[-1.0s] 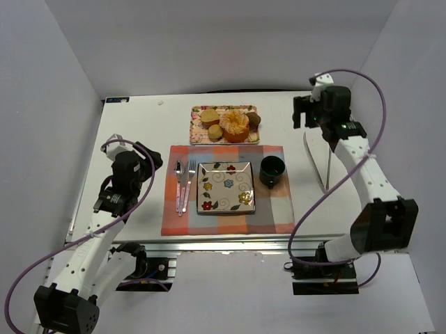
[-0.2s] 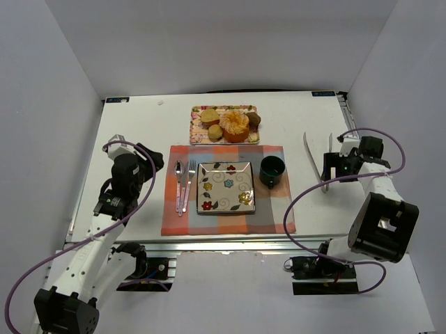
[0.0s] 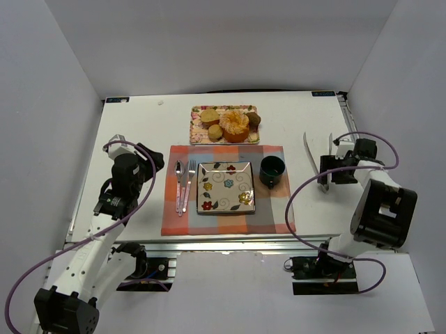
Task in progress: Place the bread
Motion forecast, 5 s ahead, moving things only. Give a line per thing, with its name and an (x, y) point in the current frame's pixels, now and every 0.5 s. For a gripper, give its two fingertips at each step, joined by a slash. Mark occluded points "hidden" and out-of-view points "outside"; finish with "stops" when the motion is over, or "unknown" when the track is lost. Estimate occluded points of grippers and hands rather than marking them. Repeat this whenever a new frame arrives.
metal tongs: (318, 162) (316, 161) (320, 160) (285, 124) (252, 129) (232, 142) (230, 142) (229, 140) stops
robot's right gripper: (318, 181)/(337, 180) (310, 169)/(327, 168) (319, 167)/(321, 166) (290, 134)/(298, 130) (258, 138)/(264, 130) (239, 152)/(241, 142) (241, 147)/(242, 137) (240, 143)/(240, 133) (240, 142)/(240, 132) (240, 142)/(240, 134) (240, 140)/(240, 137)

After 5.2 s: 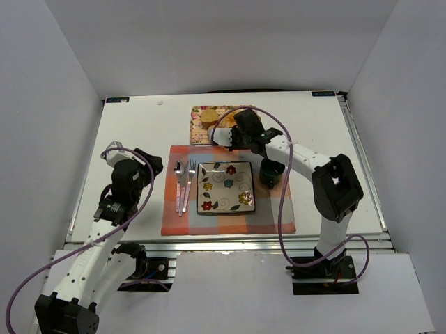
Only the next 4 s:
metal tongs: (226, 139) (235, 153) (238, 173) (240, 172) (244, 161) (289, 135) (318, 158) (316, 165) (314, 166)
small round yellow bread: (215, 132) (213, 145) (217, 171) (220, 180) stops
robot's right gripper: (239, 139)/(239, 135) (243, 150)/(244, 146) (253, 181)/(253, 177) (255, 189)/(255, 179) (251, 176)/(252, 169) (302, 136)/(304, 134) (318, 165)/(321, 165) (312, 171)/(323, 172) (313, 161)/(333, 161)

